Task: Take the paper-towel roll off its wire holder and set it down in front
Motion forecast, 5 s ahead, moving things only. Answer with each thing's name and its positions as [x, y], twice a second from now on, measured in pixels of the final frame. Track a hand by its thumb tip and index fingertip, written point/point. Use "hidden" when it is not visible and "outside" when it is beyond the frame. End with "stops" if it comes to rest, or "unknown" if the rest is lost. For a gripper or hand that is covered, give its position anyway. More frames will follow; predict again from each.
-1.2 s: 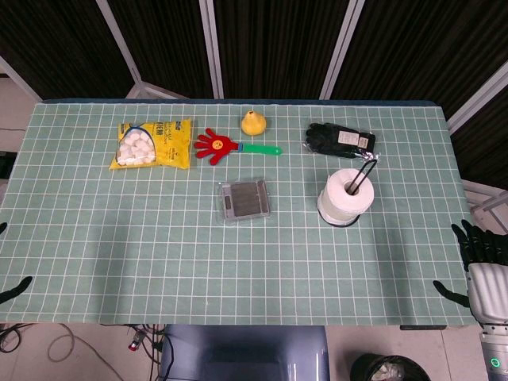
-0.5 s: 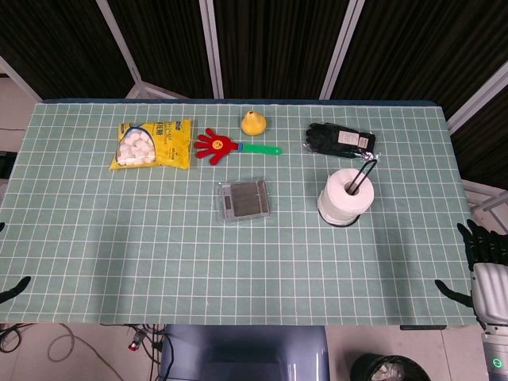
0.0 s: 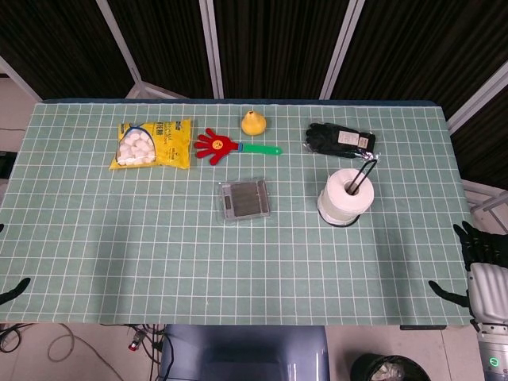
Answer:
white paper-towel roll: [345, 196] [345, 196] [345, 196] [345, 196] [345, 196] [344, 194] [341, 187] [339, 184] [341, 182] [356, 163] [406, 119]
black wire holder: [344, 198] [344, 198] [344, 198] [344, 198] [344, 198] [344, 197] [339, 190] [337, 188] [336, 188] [335, 188] [340, 189]
right robot hand: [430, 283]/[455, 226] [391, 259]/[425, 211] [367, 237]/[401, 202] [352, 226]/[385, 192] [341, 219]/[374, 186] [334, 213]/[367, 182] [328, 204]/[361, 175] [327, 200]/[359, 172] [329, 198]/[362, 170] [345, 184]/[381, 152] [389, 148]/[435, 107]

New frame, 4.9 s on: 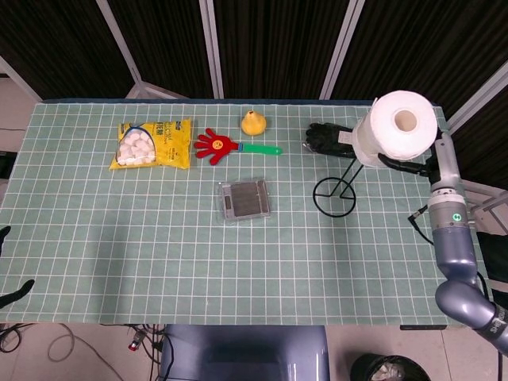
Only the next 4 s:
white paper-towel roll: [395, 129] [445, 133] [429, 181] [372, 233] [343, 242] [336, 243] [341, 244] stops
right robot hand: [379, 156]/[423, 117] [427, 161]/[475, 120] [415, 206]/[457, 167] [364, 255]/[395, 220] [337, 263]/[364, 229] [329, 267]/[353, 232] [379, 263]/[407, 214] [432, 275]/[454, 214] [430, 288]/[441, 230]

